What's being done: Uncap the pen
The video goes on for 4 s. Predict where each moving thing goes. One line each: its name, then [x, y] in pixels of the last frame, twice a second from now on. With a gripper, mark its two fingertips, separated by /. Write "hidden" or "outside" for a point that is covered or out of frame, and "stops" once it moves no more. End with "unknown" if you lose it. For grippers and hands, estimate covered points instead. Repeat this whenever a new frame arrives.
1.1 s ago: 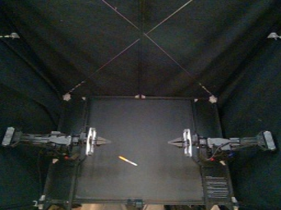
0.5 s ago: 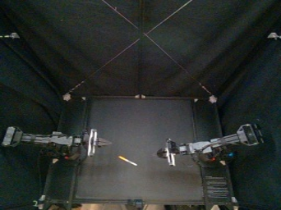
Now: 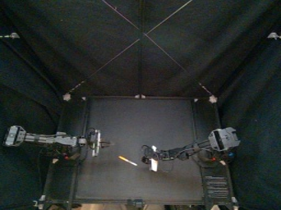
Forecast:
white pen with orange cap: [128, 161] [128, 161] [128, 161] [128, 160] [129, 161] [127, 152] [125, 146] [124, 145] [124, 143]
robot's left gripper: [112, 143]/[112, 145] [112, 143]/[112, 145] [112, 144]/[112, 146] [112, 144]/[112, 146] [112, 144]/[112, 146] [113, 137]/[113, 147] [116, 138]/[115, 148] [118, 138]/[117, 149] [117, 139]/[117, 146]
robot's right gripper: [145, 164]/[145, 164] [139, 171]/[140, 161] [135, 167]/[136, 158] [135, 168]/[135, 160] [136, 165]/[136, 162] [135, 156]/[135, 153] [132, 150]/[132, 147] stops

